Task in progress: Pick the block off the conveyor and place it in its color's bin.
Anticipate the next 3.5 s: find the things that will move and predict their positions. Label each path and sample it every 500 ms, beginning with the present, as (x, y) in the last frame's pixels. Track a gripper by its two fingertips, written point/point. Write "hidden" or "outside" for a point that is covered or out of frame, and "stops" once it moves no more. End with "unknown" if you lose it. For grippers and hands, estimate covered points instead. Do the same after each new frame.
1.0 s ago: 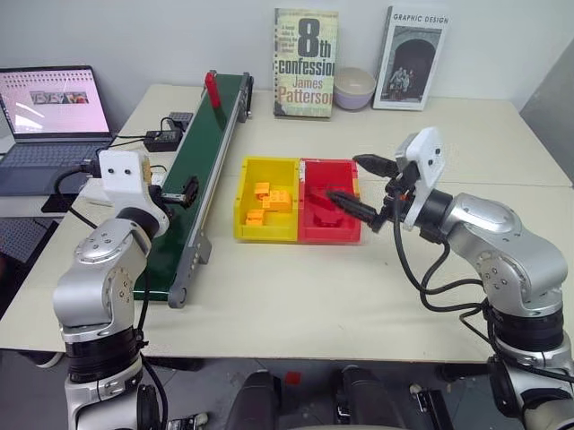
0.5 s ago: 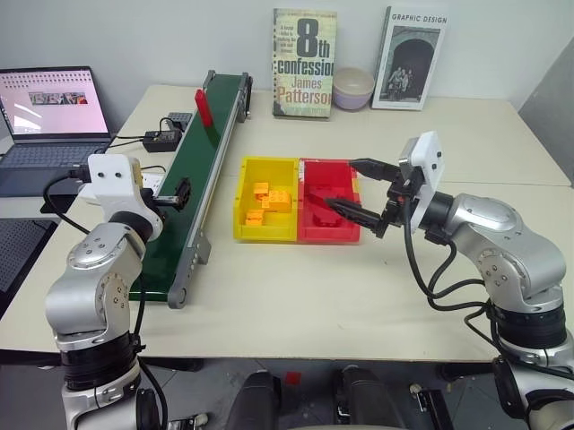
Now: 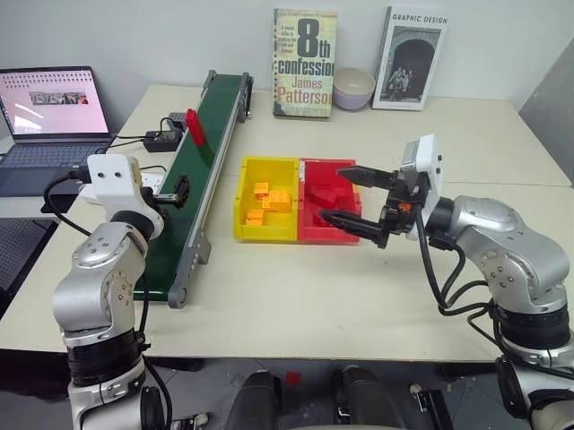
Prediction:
red block: (195, 127) (184, 150) (172, 179) (160, 200) (190, 187) (255, 165) (288, 183) (321, 200)
left gripper: (134, 176)/(185, 176) (138, 179)/(188, 181) (143, 186)/(185, 187) (149, 194)/(174, 194) (194, 176)/(209, 179) (269, 149)/(281, 160) (297, 154)/(310, 174) (325, 159)/(338, 189)
right gripper: (336, 171)/(318, 213) (328, 181)/(314, 225) (327, 180)/(312, 225) (325, 178)/(311, 224) (339, 173)/(321, 218) (366, 169)/(341, 213) (376, 176)/(348, 215) (387, 182)/(354, 216)

